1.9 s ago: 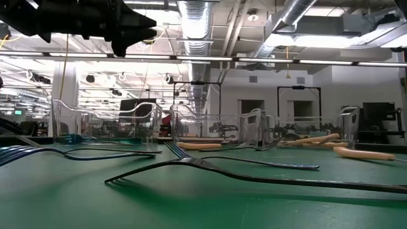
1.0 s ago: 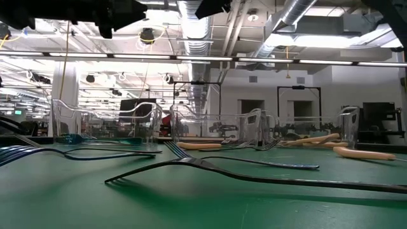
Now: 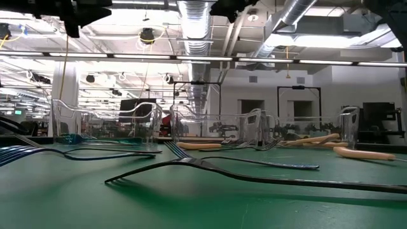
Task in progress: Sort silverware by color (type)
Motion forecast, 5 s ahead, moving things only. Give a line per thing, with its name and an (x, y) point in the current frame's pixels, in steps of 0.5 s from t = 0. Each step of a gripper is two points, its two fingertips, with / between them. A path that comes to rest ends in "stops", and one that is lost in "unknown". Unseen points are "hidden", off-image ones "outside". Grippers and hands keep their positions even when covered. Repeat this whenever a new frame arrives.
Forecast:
robot's left gripper: (113, 12)/(113, 4) (100, 14)/(98, 4) (99, 22)/(98, 13) (99, 23)/(99, 14) (99, 28)/(99, 19) (98, 31)/(100, 23) (98, 35)/(100, 27) stops
robot's right gripper: (210, 8)/(209, 13) (236, 9)/(234, 16) (257, 9)/(256, 16) (281, 19)/(280, 28) (326, 25)/(328, 35) (360, 51)/(367, 57) (376, 75)/(386, 78) (353, 127)/(375, 131) (341, 154)/(365, 157) (356, 167)/(373, 166) (351, 162)/(358, 162)

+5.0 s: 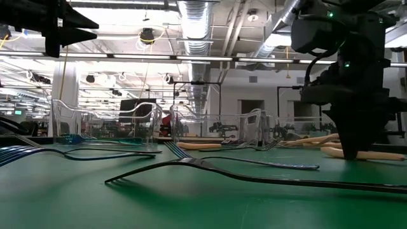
fork with peach handle: (371, 155) (295, 113) (263, 83) (274, 87) (293, 109) (297, 114) (297, 127) (297, 136) (296, 139) stops
robot's right gripper: (351, 162)/(358, 162) (269, 106)/(273, 108) (242, 62)/(244, 63) (270, 90)/(272, 89) (282, 108)/(284, 107) (286, 111)/(288, 110) (285, 127)/(287, 126) (283, 130)/(286, 129) (272, 114)/(277, 112) (243, 62)/(244, 66) (231, 100)/(227, 102)

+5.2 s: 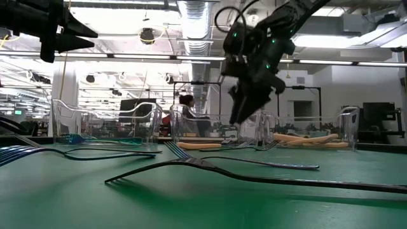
dark metal fork: (245, 148) (245, 148) (246, 148) (246, 148) (247, 140) (234, 104) (210, 67) (211, 74) (212, 97) (214, 111) (216, 124)
robot's right gripper: (236, 122)/(230, 123) (250, 143)/(244, 142) (253, 153)/(248, 151) (262, 162)/(262, 162) (261, 152)/(261, 152) (234, 104)/(233, 104) (205, 62)/(205, 62) (203, 76)/(203, 76) (214, 100)/(214, 100) (217, 118)/(217, 118) (220, 122)/(220, 122)

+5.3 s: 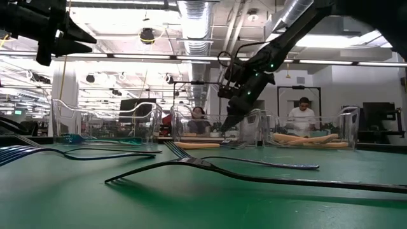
dark metal fork: (217, 132) (219, 136) (221, 139) (223, 142) stops
robot's left gripper: (93, 50)/(97, 43) (93, 50)/(97, 43) (94, 50)/(97, 43) (94, 50)/(97, 43) (94, 53)/(97, 46) (96, 40)/(93, 30) (108, 34)/(102, 22) (108, 76)/(104, 65) (96, 76)/(90, 65) (92, 93)/(87, 86) (90, 102)/(85, 97)
robot's right gripper: (221, 132)/(221, 132) (222, 134)/(222, 134) (221, 130)/(221, 130) (210, 94)/(210, 95) (191, 60)/(189, 64) (197, 59)/(195, 63) (224, 60)/(219, 65) (262, 60)/(256, 66) (263, 8)/(258, 16) outside outside

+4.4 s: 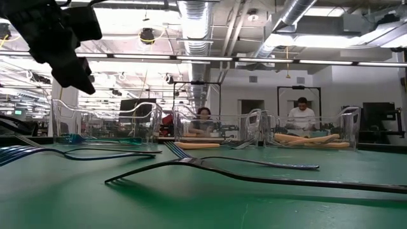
robot's left gripper: (92, 92)/(87, 84) (89, 103)/(83, 97) (90, 102)/(85, 97) (99, 99)/(95, 95) (94, 124)/(89, 123) (93, 132)/(88, 132) (93, 132)/(88, 131) (98, 129)/(91, 128) (114, 107)/(110, 103) (142, 75)/(142, 70) (152, 63)/(154, 59)
robot's right gripper: outside outside (286, 8)/(282, 16) (282, 24)/(278, 31) (283, 18)/(279, 26) (283, 18)/(279, 26) (265, 53)/(264, 59) (258, 106)/(256, 110) (252, 95)/(249, 101) (235, 69)/(233, 79) (232, 71)/(233, 81)

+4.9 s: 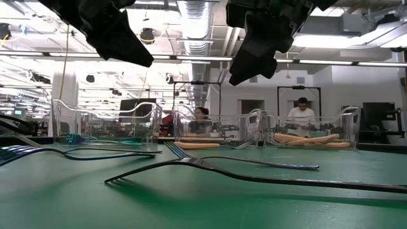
iridescent blue fork: (234, 159) (234, 159) (234, 159) (234, 159) (234, 159) (235, 159) (242, 157) (211, 118) (176, 74) (157, 60) (127, 67)
robot's left gripper: (150, 65)/(152, 62) (150, 65)/(151, 60) (152, 63)/(154, 58) (152, 63)/(153, 58) (152, 64)/(153, 57) (151, 64)/(153, 57) (153, 61)/(155, 53) (157, 20)/(157, 6) outside outside outside
robot's right gripper: (232, 71)/(232, 81) (224, 65)/(226, 79) (212, 92)/(216, 100) (210, 112)/(217, 118) (202, 162)/(212, 162) (220, 172)/(224, 171) (225, 169)/(225, 169) (199, 102)/(199, 103) (168, 64)/(168, 65) (153, 54)/(153, 54) (116, 64)/(117, 65)

